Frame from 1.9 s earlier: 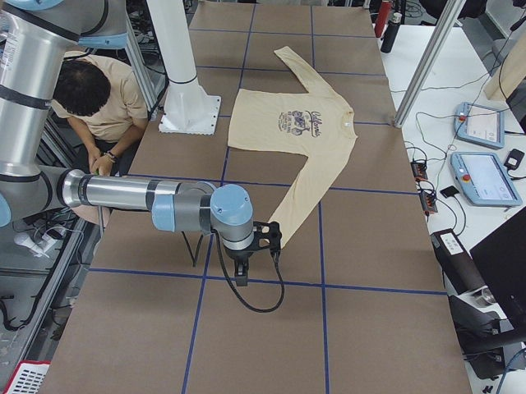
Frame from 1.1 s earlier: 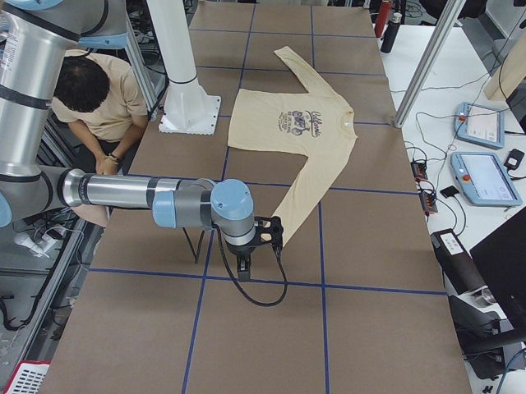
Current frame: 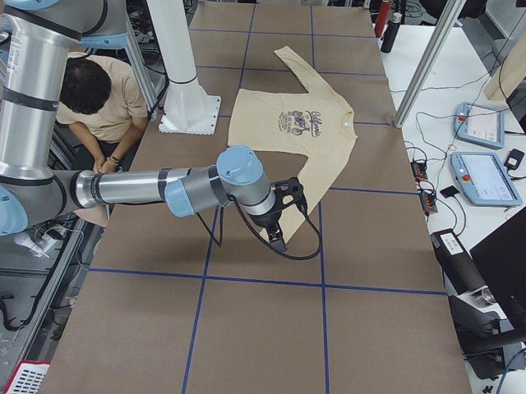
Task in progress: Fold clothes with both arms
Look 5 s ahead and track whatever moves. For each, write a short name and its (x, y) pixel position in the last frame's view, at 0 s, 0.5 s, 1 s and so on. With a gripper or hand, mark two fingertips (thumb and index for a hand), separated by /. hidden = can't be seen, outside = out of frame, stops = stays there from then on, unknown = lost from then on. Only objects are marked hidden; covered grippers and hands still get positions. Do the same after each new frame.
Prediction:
green-handled stick tool: (102, 200) (104, 201) (105, 202) (106, 202) (107, 201) (105, 193) (106, 193) (106, 193) (106, 192) (104, 189) (104, 188)
hand on the right: (102, 169)/(106, 176) (103, 173)/(107, 180) (103, 176)/(108, 184) (102, 176)/(107, 186) (101, 176)/(107, 187) (105, 176)/(109, 187) (107, 175)/(110, 186) stops
robot's right gripper: (277, 220)/(285, 247) (285, 212)/(289, 238) (288, 217)/(290, 241) (286, 226)/(286, 246) (281, 236)/(281, 251) (281, 241)/(281, 253) (281, 243)/(281, 249) (283, 230)/(283, 231) (303, 184)/(303, 184) (330, 123)/(330, 123) (337, 86)/(337, 86)

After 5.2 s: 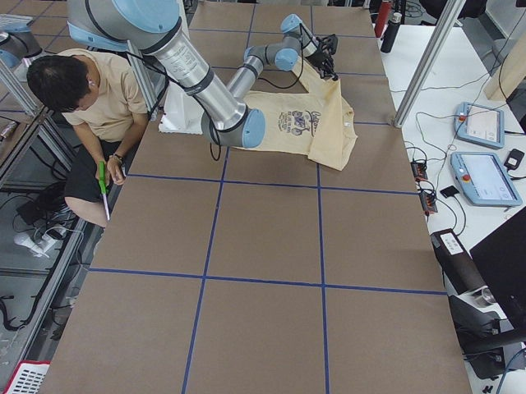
green-handled stick tool: (104, 187) (102, 188) (101, 188) (99, 188) (93, 187) (88, 186) (85, 185) (86, 186) stops
hand on the left: (105, 172)/(102, 181) (104, 171)/(100, 180) (103, 170)/(99, 179) (100, 170)/(96, 178) (92, 170)/(88, 178) (85, 169)/(81, 177) outside outside (84, 164)/(79, 172) stops
hand on the right: (108, 174)/(114, 185) (105, 174)/(111, 186) (102, 175)/(107, 187) (99, 174)/(102, 186) (94, 170)/(95, 180) (89, 166)/(89, 175) (89, 165)/(88, 173) (91, 165)/(91, 174) stops
robot's left gripper: outside outside outside outside (311, 3)/(304, 11) (302, 28)/(297, 36) (291, 36)/(286, 44) (285, 40)/(280, 49) (280, 48)/(276, 54) stops
robot's right gripper: (336, 80)/(336, 80) (331, 67)/(331, 67) (332, 54)/(328, 63) (340, 62)/(336, 74) (340, 80)/(339, 93) (324, 116)/(327, 132) (301, 159)/(305, 178) (284, 182)/(288, 204) stops

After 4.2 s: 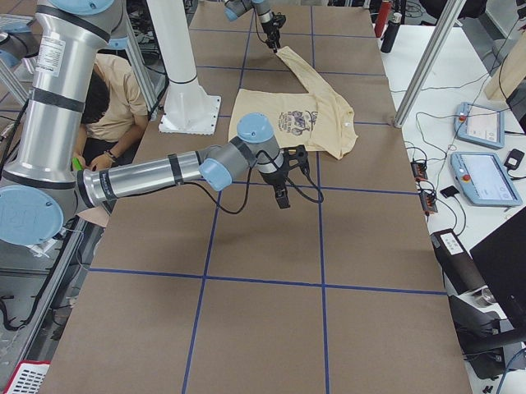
robot's left gripper: (279, 49)/(276, 54) (279, 50)/(276, 54) (279, 50)/(276, 54) (279, 50)/(277, 54) (279, 50)/(276, 54) (278, 52)/(277, 53) (277, 52)/(277, 52) (282, 52)/(282, 52) (296, 57)/(296, 58) (312, 67)/(312, 67) (330, 91)/(330, 91)

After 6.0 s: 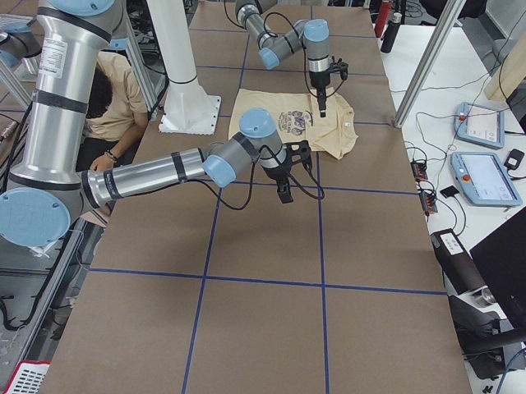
green-handled stick tool: (87, 195) (89, 189) (89, 187) (89, 184) stops
hand on the right: (91, 167)/(94, 176) (93, 165)/(95, 174) (92, 166)/(94, 174) (92, 166)/(93, 175) (92, 158)/(91, 166) (93, 139)/(88, 148) (96, 124)/(89, 127) (99, 112)/(92, 110) (99, 111)/(92, 107) stops
robot's left gripper: (323, 106)/(323, 117) (311, 91)/(306, 100) (292, 68)/(285, 75) (268, 72)/(264, 80) (252, 82)/(248, 89) (245, 89)/(243, 92) (245, 90)/(243, 94) (243, 91)/(242, 94) (241, 92)/(241, 92) stops
robot's right gripper: (287, 177)/(290, 201) (285, 159)/(285, 182) (270, 144)/(267, 164) (249, 136)/(245, 154) (243, 124)/(239, 139) (241, 122)/(236, 137) (241, 122)/(237, 137) (241, 122)/(237, 137) (241, 124)/(236, 139) (238, 132)/(233, 146) (232, 142)/(229, 150)

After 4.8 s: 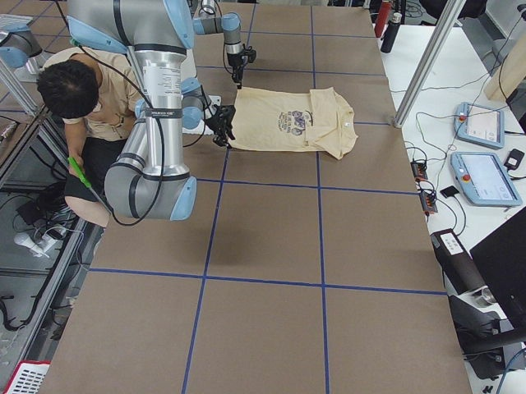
beige long-sleeve printed shirt: (293, 121) (292, 121) (292, 121) (289, 120) (280, 116) (271, 113) (272, 116) (277, 120) (283, 120) stops
hand on the right: (100, 108)/(93, 104) (100, 109)/(93, 105) (100, 109)/(93, 105) (100, 109)/(93, 105) outside outside outside (106, 169)/(105, 179) stops
robot's left gripper: (240, 89)/(240, 90) (240, 89)/(240, 89) (240, 89)/(240, 89) (240, 88)/(240, 88) (235, 77)/(235, 77) (222, 56)/(222, 56) (228, 54)/(228, 54) (270, 64)/(270, 64) (295, 62)/(295, 62) (305, 78)/(305, 78) (308, 80)/(307, 84)
robot's right gripper: (234, 139)/(230, 149) (231, 142)/(228, 149) (231, 143)/(228, 149) (231, 140)/(231, 140) (232, 132)/(232, 133) (211, 110)/(211, 110) (226, 104)/(226, 104) (267, 113)/(267, 113) (293, 119)/(293, 119) (306, 130)/(306, 130) (315, 132)/(314, 136)

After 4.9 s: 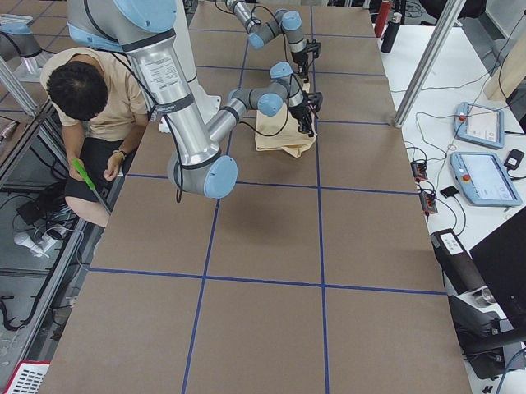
beige long-sleeve printed shirt: (284, 122) (285, 124) (285, 124) (285, 124) (285, 124) (285, 124) (285, 124) (285, 124) (295, 119) (309, 111) (323, 104)
green-handled stick tool: (89, 184) (85, 183) (83, 185) (82, 187) (80, 189) (94, 183) (100, 180) (104, 178) (101, 179) (93, 182) (85, 185)
hand on the left: (83, 171)/(81, 181) (81, 169)/(78, 179) (79, 171)/(76, 181) (78, 173)/(75, 183) (77, 175)/(73, 185) (89, 169)/(86, 179) (93, 168)/(92, 177) (96, 168)/(96, 176) (93, 169)/(92, 177) (86, 171)/(84, 180) (80, 173)/(77, 183)
robot's left gripper: (308, 82)/(307, 83) (302, 69)/(296, 77) (273, 79)/(269, 86) (261, 89)/(257, 96) (261, 92)/(258, 98) (263, 92)/(260, 97) (263, 93)/(261, 97) (262, 95)/(262, 95) (280, 87)/(280, 87) (324, 83)/(324, 83) (352, 83)/(352, 84)
robot's right gripper: (314, 135)/(313, 136) (314, 123)/(311, 137) (302, 131)/(302, 148) stops

